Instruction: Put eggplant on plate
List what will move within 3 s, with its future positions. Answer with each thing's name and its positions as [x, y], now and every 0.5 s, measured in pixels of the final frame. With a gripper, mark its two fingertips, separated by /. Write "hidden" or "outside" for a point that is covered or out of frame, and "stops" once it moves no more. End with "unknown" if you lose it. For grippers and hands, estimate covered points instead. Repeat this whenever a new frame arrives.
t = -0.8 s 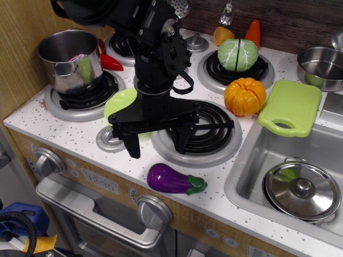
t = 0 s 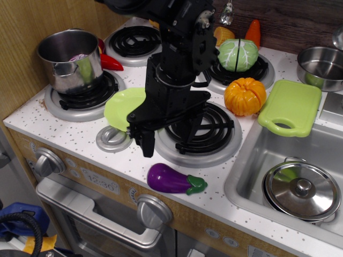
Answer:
purple toy eggplant: [175, 180] [174, 181] [172, 183] [172, 184] [167, 182] [160, 144] [151, 110]
black robot gripper: [148, 156]/[188, 145] [147, 174]/[184, 157] [147, 192]/[181, 170] [151, 197]/[179, 175] [145, 193]/[173, 173] [138, 150]/[169, 136] [130, 113]/[162, 105]

